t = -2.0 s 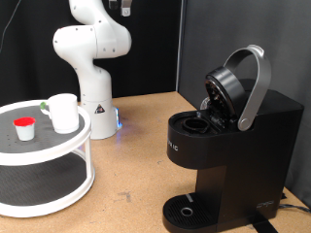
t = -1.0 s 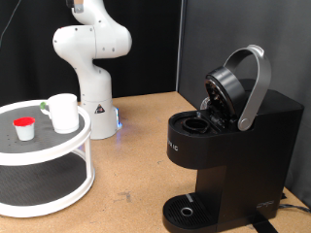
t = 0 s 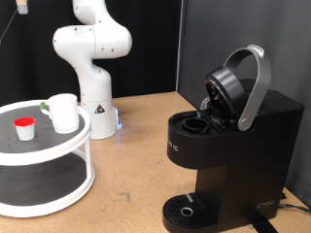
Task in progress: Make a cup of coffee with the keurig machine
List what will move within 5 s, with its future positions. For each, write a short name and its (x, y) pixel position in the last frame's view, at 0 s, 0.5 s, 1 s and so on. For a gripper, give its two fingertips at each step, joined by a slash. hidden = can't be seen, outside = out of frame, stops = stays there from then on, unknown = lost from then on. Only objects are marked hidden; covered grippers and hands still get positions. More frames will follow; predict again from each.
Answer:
robot gripper: (23, 14)/(20, 7) (19, 25)/(18, 18) (16, 37)/(15, 29) (15, 64)/(15, 55) (16, 84)/(16, 73) (19, 100)/(19, 89) (23, 116)/(23, 104) (24, 124)/(25, 113) (25, 129)/(26, 120) (25, 132)/(26, 122) (23, 125)/(24, 119)

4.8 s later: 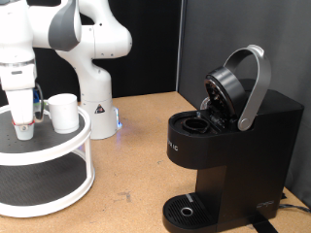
white coffee pod with red top: (24, 128) (22, 116) (19, 103) (38, 97) (64, 87) (90, 78) (119, 71) (143, 64) (163, 61) (168, 64) (168, 71)
robot gripper: (24, 130)/(25, 124) (21, 117)/(22, 112) (18, 101)/(20, 97) (36, 94)/(36, 90) (60, 85)/(60, 82) (85, 77)/(84, 73) (115, 70)/(113, 66) (140, 64)/(138, 60) (161, 60)/(159, 57) (166, 63)/(164, 59) (167, 70)/(164, 67)

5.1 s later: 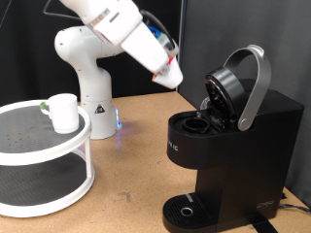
white coffee pod with red top: (168, 73) (180, 97) (190, 108) (196, 111) (193, 113) (188, 114) (189, 115) (194, 119) (197, 123) (197, 121) (197, 119)
robot gripper: (167, 72)/(164, 68) (180, 95)/(177, 91) (191, 106)/(188, 102) (197, 109)/(194, 105) (194, 110)/(191, 106) (189, 112)/(186, 107) (190, 113)/(188, 108) (195, 117)/(192, 113) (198, 125)/(194, 118) (203, 124)/(194, 113) (204, 110)/(194, 100)

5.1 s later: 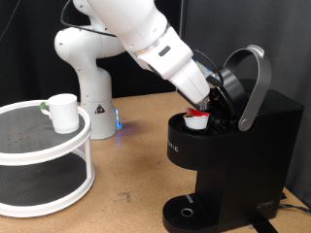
robot gripper: (204, 106)/(193, 97) (199, 110)/(191, 101) (193, 116)/(190, 112) (191, 121)/(189, 118) (194, 120)/(192, 117) (200, 117)/(198, 114) (200, 117)/(198, 114) (201, 117)/(199, 115) (202, 118)/(200, 116) stops

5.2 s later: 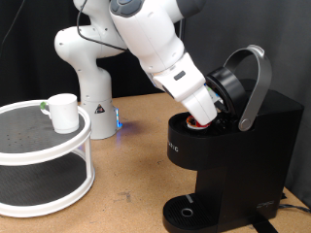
robot gripper: (203, 119)/(201, 116) (208, 110)/(207, 107) (203, 107)/(201, 104) (198, 64)/(195, 62) (197, 34)/(184, 32) (219, 24)/(196, 22) (256, 21)/(227, 19) (277, 24)/(246, 22) (276, 36)/(247, 33) (274, 49)/(247, 44) (268, 54)/(248, 49)

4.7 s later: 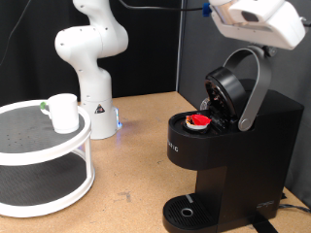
black keurig lid with silver handle: (237, 88) (233, 88) (227, 91) (220, 95) (215, 99) (213, 101) (211, 106) (208, 111) (208, 114) stops
robot gripper: (273, 53)/(248, 49) (265, 54)/(247, 50) (248, 58)/(235, 54) (227, 64)/(215, 60) (211, 68)/(200, 65) (206, 72)/(195, 68) (196, 80)/(187, 76) (187, 92)/(179, 87) (184, 99)/(176, 93) (185, 99)/(177, 94) (187, 98)/(179, 93)

